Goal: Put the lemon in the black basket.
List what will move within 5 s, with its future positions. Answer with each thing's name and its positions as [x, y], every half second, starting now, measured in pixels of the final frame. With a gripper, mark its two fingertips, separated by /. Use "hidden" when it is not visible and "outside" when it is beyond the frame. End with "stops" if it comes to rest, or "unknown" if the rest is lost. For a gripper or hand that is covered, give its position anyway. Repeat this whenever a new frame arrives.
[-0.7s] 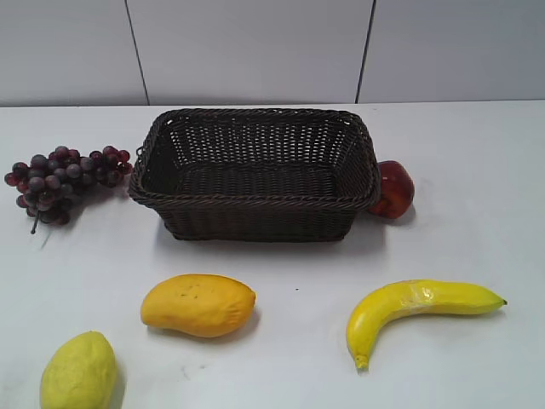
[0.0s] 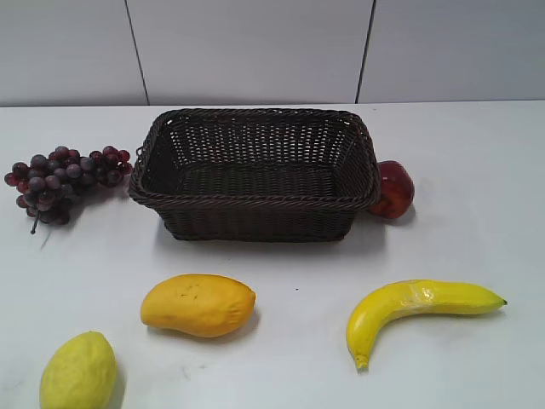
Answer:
yellow lemon: [78, 375] [78, 375] [78, 375] [78, 375] [78, 375] [84, 376] [82, 373] [83, 303] [127, 188] [194, 164] [249, 147]
robot's left gripper: outside outside outside outside [18, 301]/[69, 304] [70, 354]/[123, 367] [82, 369]/[131, 386] [58, 324]/[100, 350] [148, 102]/[184, 131] [238, 102]/[271, 121] [248, 142]/[288, 155]

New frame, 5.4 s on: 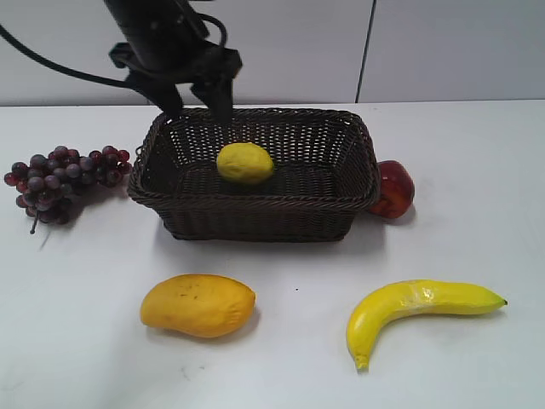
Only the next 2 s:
yellow lemon: [244, 163] [230, 180] stops
robot's left gripper: [189, 95]/[228, 103] [30, 65]/[76, 69] outside outside outside

